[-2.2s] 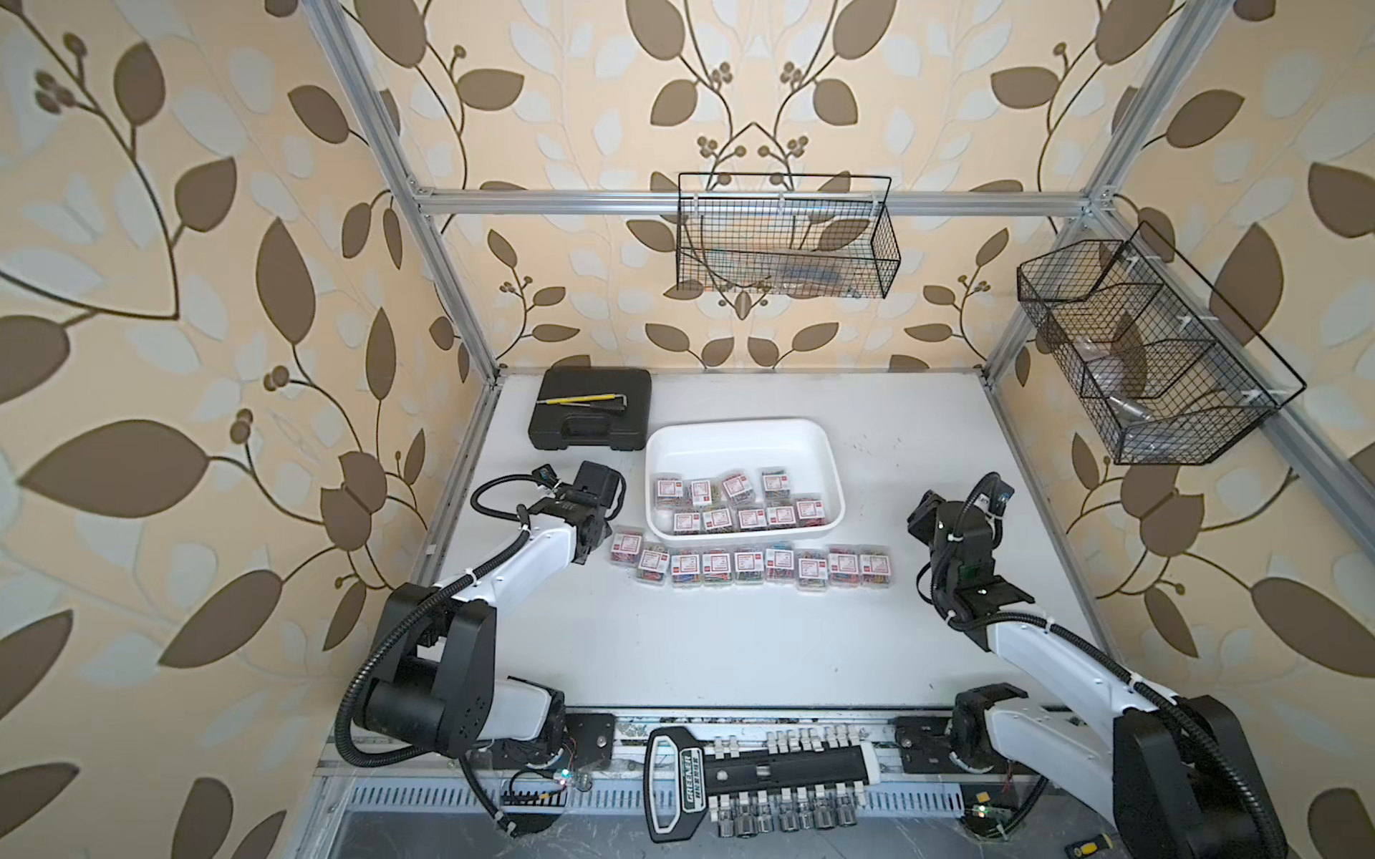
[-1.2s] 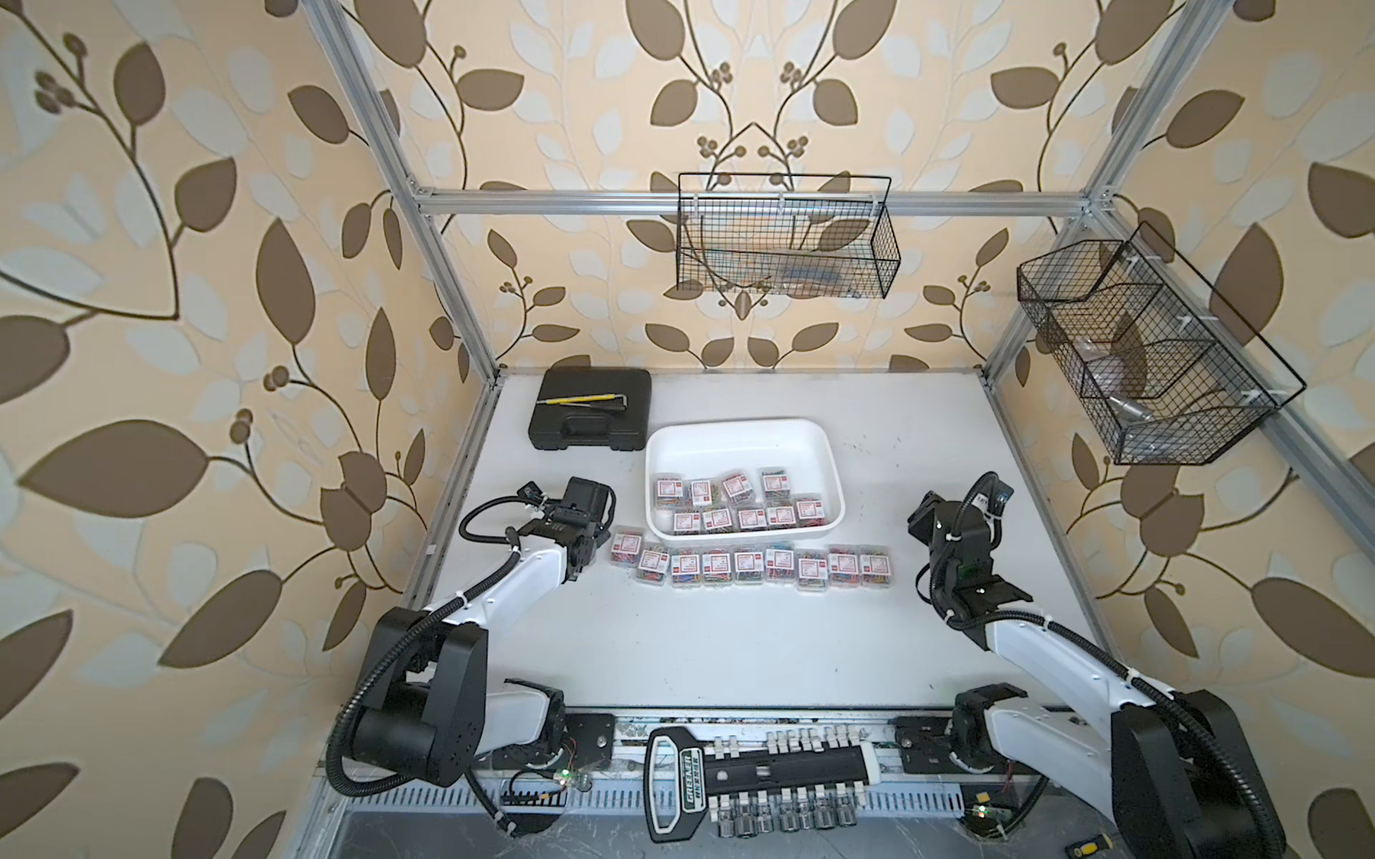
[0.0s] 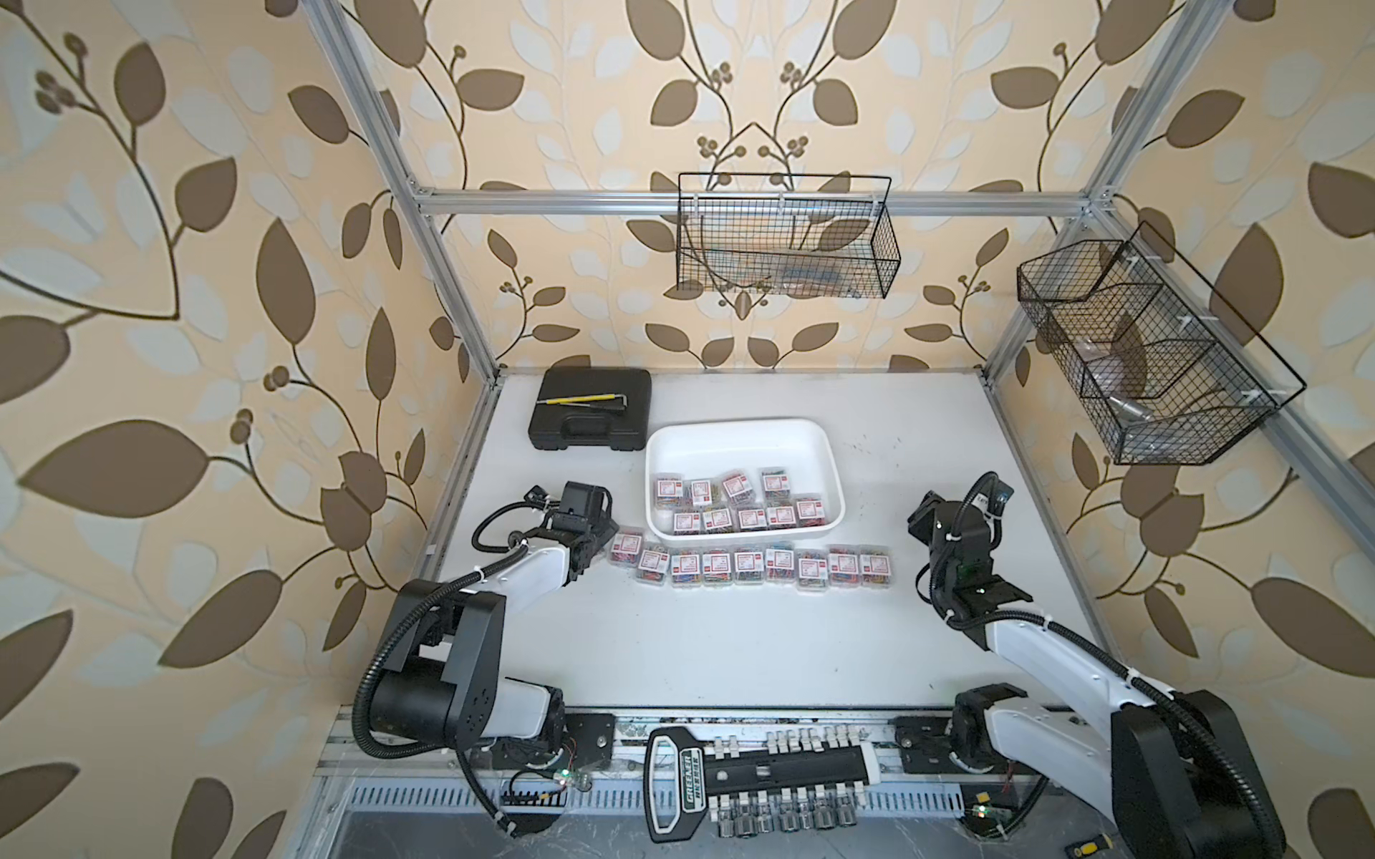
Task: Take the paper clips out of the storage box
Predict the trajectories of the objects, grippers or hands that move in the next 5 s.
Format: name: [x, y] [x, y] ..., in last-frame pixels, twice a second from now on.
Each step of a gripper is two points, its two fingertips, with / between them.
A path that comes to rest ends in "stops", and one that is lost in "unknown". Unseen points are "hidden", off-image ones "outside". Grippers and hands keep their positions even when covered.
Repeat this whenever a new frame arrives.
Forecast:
robot's left gripper: [570, 550]/[600, 521] [584, 542]/[612, 514] [567, 534]/[601, 503] [574, 547]/[608, 518] [576, 552]/[610, 522] [564, 544]/[598, 519] [556, 552]/[590, 528] [540, 555]/[580, 528] [538, 547]/[577, 513] [540, 557]/[576, 520] [566, 578]/[583, 553]
robot's right gripper: [929, 494]/[957, 513] [930, 494]/[957, 513] [930, 494]/[958, 513] [930, 494]/[958, 513] [930, 494]/[958, 513] [930, 494]/[958, 513] [930, 494]/[958, 513] [930, 494]/[958, 513] [931, 494]/[959, 513] [928, 493]/[957, 513] [728, 490]/[745, 484]

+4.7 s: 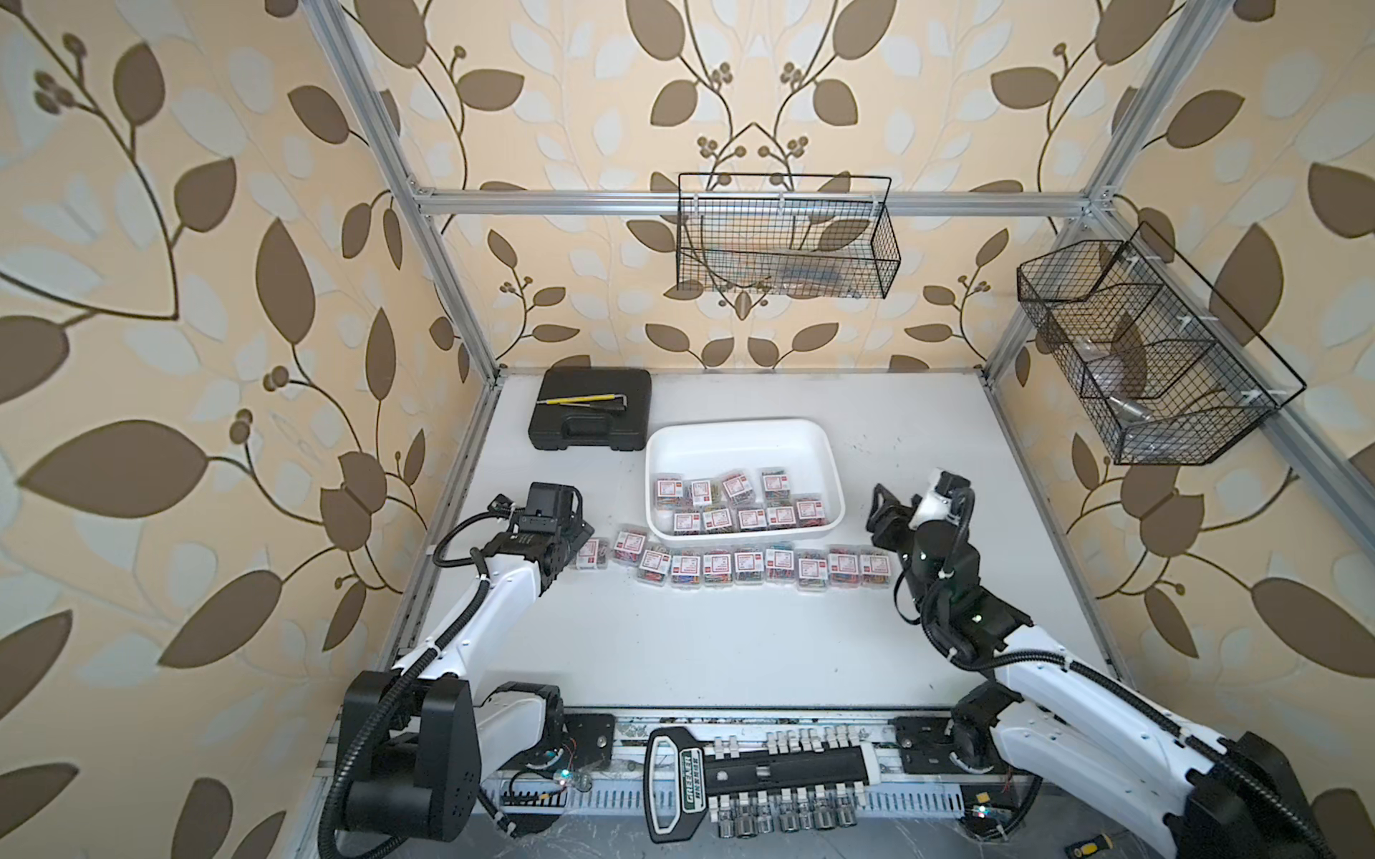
robot's left gripper: [544, 563]/[574, 528] [569, 571]/[584, 548] [567, 544]/[583, 521] [571, 532]/[590, 510] [551, 543]/[578, 509] [568, 558]/[597, 519] [578, 537]/[606, 499] [583, 521]/[615, 489] [591, 523]/[626, 495] [594, 532]/[628, 503] [582, 539]/[620, 508]
robot's right gripper: [877, 487]/[912, 497] [668, 522]/[687, 510] [683, 505]/[704, 495] [706, 505]/[727, 496] [746, 481]/[771, 476] [756, 484]/[782, 479] [765, 479]/[794, 476] [769, 485]/[799, 484] [771, 472]/[804, 475] [764, 466]/[800, 467] [760, 472]/[793, 471]

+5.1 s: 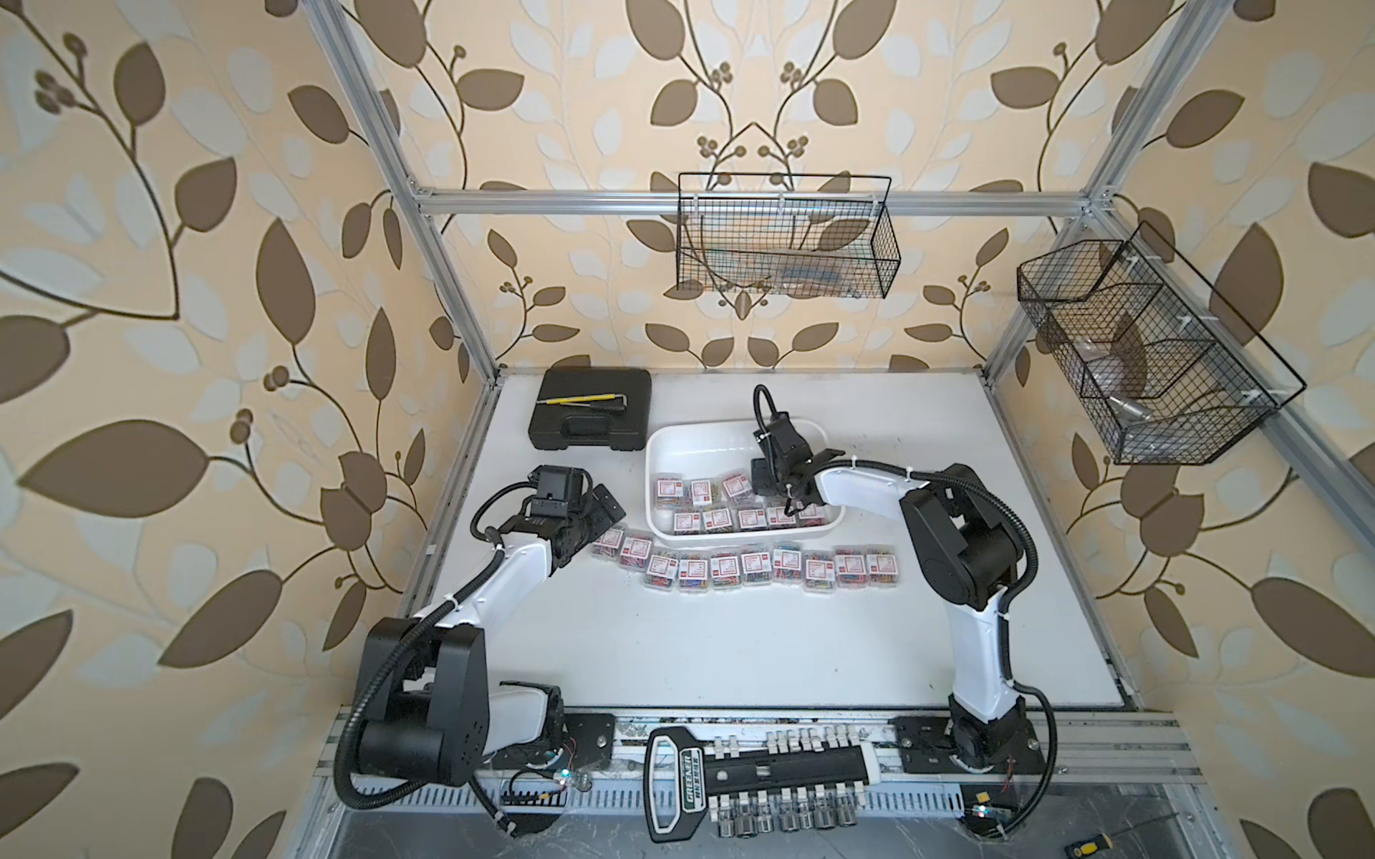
small clear paper clip box: [767, 481] [769, 477] hidden hidden hidden [915, 575] stops
robot's left gripper: [575, 538]/[615, 506] [528, 545]/[573, 509] [526, 550]/[571, 516] [525, 550]/[570, 516] [525, 549]/[570, 514] [525, 551]/[570, 517] [525, 551]/[570, 516] [525, 552]/[570, 517] [566, 528]/[611, 505] [658, 479]/[700, 473] [708, 485]/[744, 481]
robot's right gripper: [758, 474]/[791, 473] [762, 472]/[787, 471] [850, 467]/[879, 472] [929, 553]/[954, 570] [920, 557]/[943, 575] [909, 548]/[940, 571] [898, 532]/[926, 555] [913, 522]/[941, 546] [918, 531]/[946, 555] [931, 521]/[959, 545] [927, 519]/[956, 543]

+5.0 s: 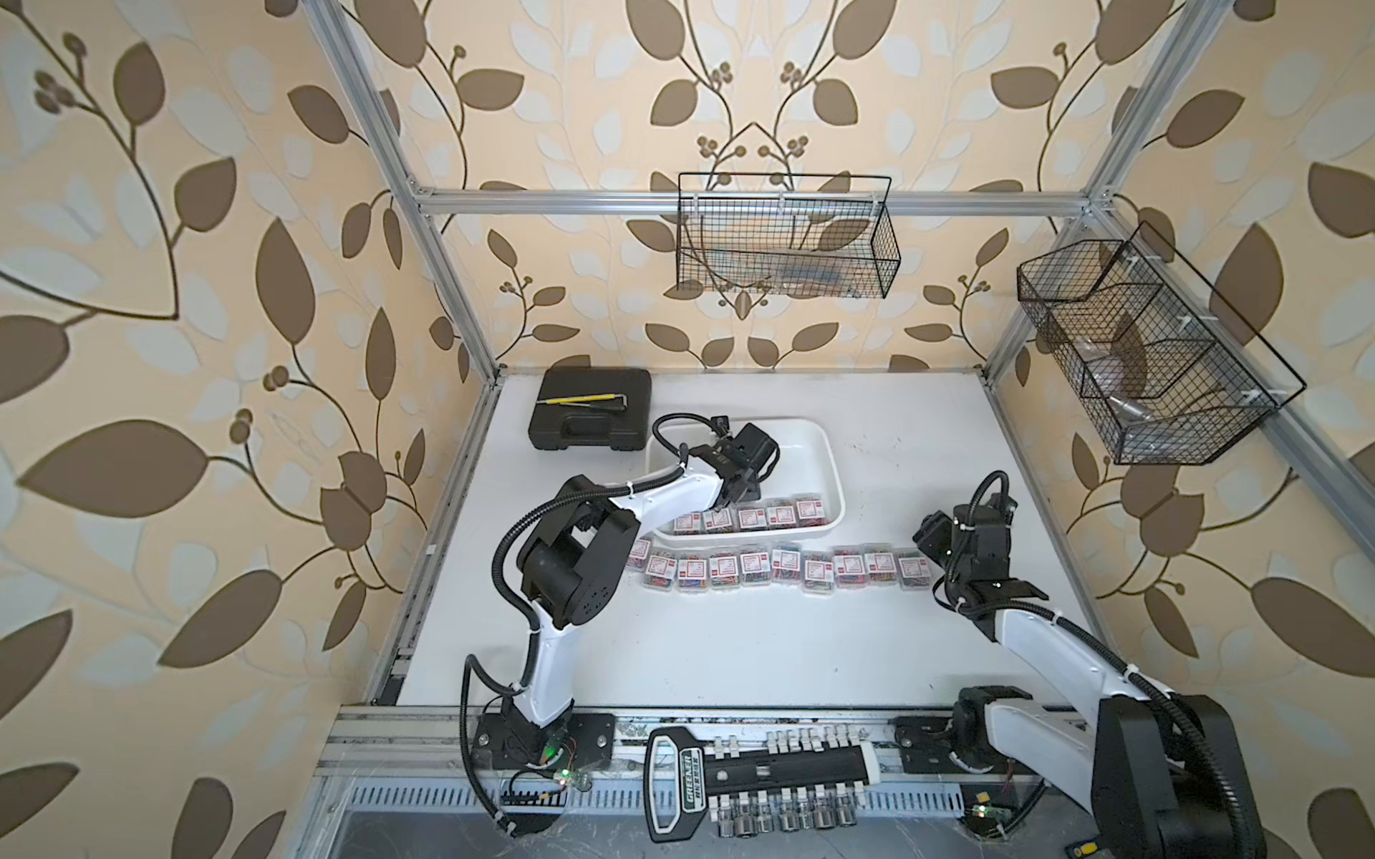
small clear paper clip box: [737, 487] [737, 487] [737, 487] hidden hidden hidden [743, 479] hidden hidden hidden [557, 549]
robot's left gripper: [708, 485]/[744, 481] [712, 488]/[749, 482] [719, 478]/[759, 472] [728, 489]/[771, 483] [726, 492]/[767, 487] [726, 487]/[757, 486] [724, 470]/[751, 471] [669, 464]/[698, 465] [536, 517]/[564, 508] [534, 539]/[560, 529] [540, 541]/[566, 531]

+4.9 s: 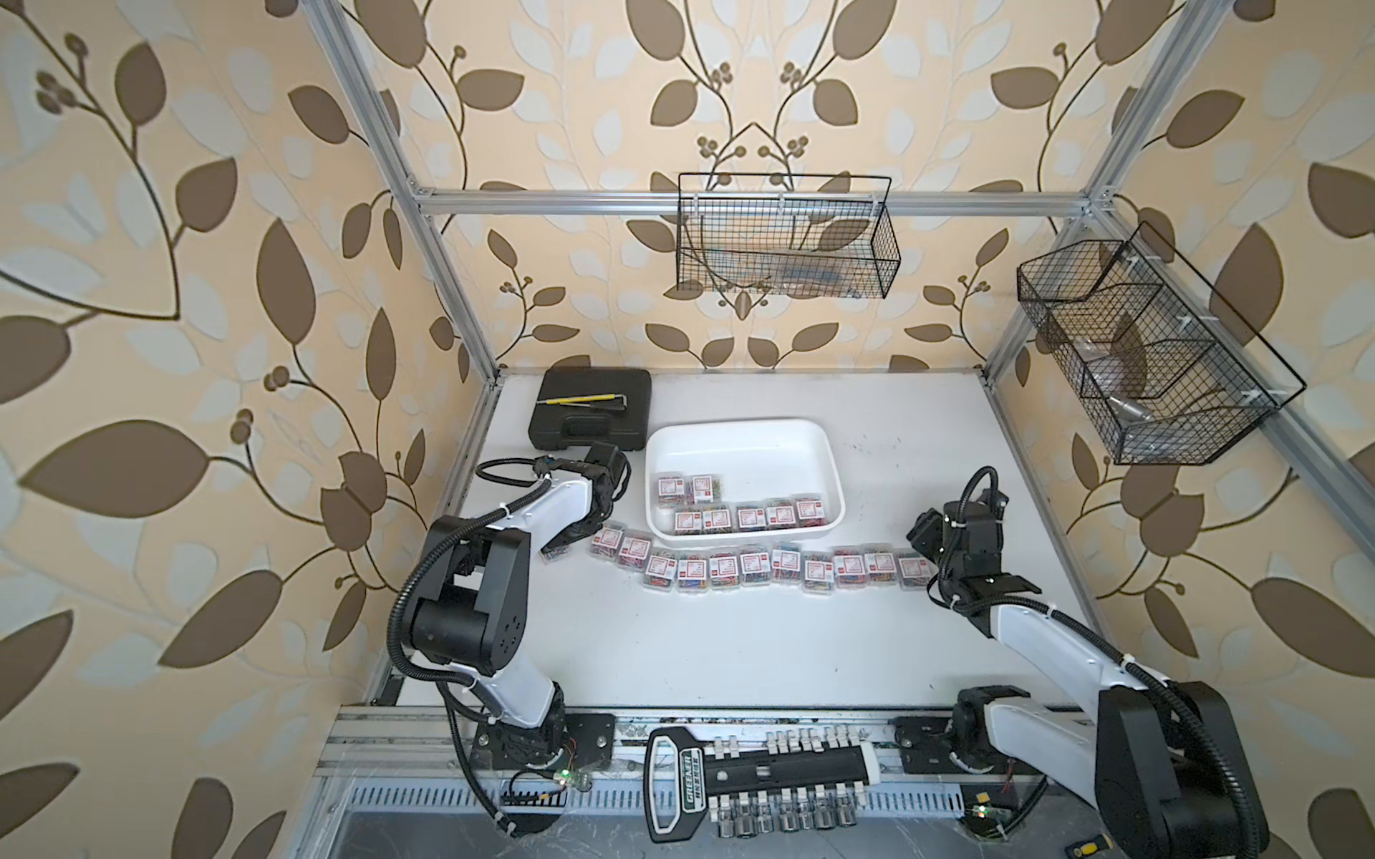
small clear paper clip box: [556, 548] [559, 556] [559, 556] [559, 556] [565, 550] [569, 540] [569, 532] [582, 530] [593, 537] stops
robot's left gripper: [537, 539]/[563, 530] [537, 542]/[573, 528] [521, 558]/[556, 525] [533, 562]/[563, 524] [550, 550]/[579, 514] [542, 537]/[575, 501] [552, 519]/[585, 486] [571, 515]/[606, 486] [579, 532]/[616, 502] [562, 532]/[603, 501] [537, 529]/[581, 495]
robot's right gripper: [921, 517]/[952, 539] [921, 517]/[952, 539] [921, 516]/[952, 539] [921, 516]/[952, 538] [921, 516]/[952, 538] [921, 515]/[952, 538] [921, 515]/[952, 538] [921, 515]/[952, 538] [917, 515]/[950, 537] [818, 507]/[845, 507] [660, 632]/[681, 615]

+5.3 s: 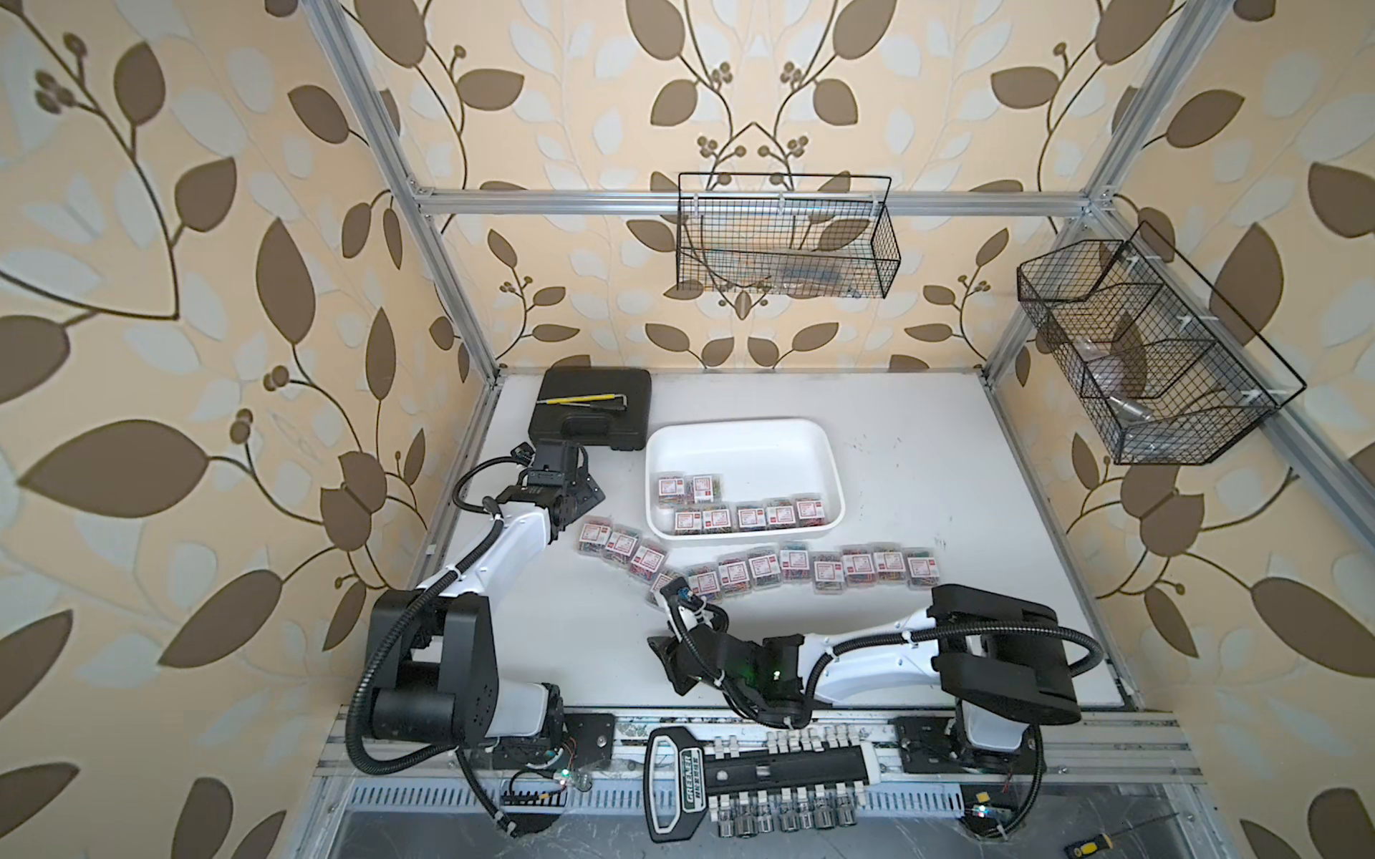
robot's left gripper: [548, 518]/[587, 490] [550, 514]/[589, 487] [548, 518]/[588, 491] [545, 518]/[585, 490] [532, 522]/[574, 490] [530, 544]/[572, 511] [528, 545]/[569, 511] [624, 474]/[663, 459] [682, 475]/[720, 468] [681, 480]/[721, 475] [686, 478]/[730, 473]
robot's right gripper: [650, 640]/[669, 625] [664, 622]/[679, 612] [657, 622]/[668, 615] [670, 601]/[683, 594] [689, 534]/[712, 525] [727, 469]/[761, 470] [692, 483]/[737, 476] [758, 460]/[805, 459] [787, 448]/[833, 452] [792, 446]/[836, 448] [808, 451]/[851, 455]

